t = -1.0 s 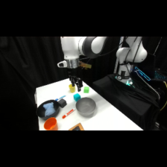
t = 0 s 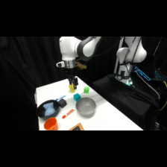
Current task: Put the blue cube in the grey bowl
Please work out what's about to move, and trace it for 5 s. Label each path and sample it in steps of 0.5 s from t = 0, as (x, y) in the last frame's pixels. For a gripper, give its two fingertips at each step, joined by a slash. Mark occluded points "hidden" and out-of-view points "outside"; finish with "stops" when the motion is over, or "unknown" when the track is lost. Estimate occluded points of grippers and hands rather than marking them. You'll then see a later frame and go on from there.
blue cube: (77, 97) (77, 97) (77, 97) (77, 97) (77, 97) (77, 97) (77, 98) (76, 98) (78, 96) (79, 93) (81, 93)
gripper: (71, 84)/(75, 89) (70, 85)/(74, 90) (71, 87)/(75, 92) (73, 90)/(77, 94) (75, 92)/(79, 96) (76, 95)/(81, 99) (76, 96)/(79, 100) (76, 97)/(78, 99) (74, 93)/(77, 95) (77, 89)/(79, 92) (81, 92)/(84, 95)

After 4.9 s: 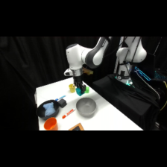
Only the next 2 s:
blue cube: (80, 91) (85, 97) (86, 102) (87, 106) (87, 109)
gripper: (79, 91)/(82, 93) (85, 96)/(88, 99) (85, 101)/(89, 104) (85, 104)/(89, 107) (83, 101)/(89, 107)

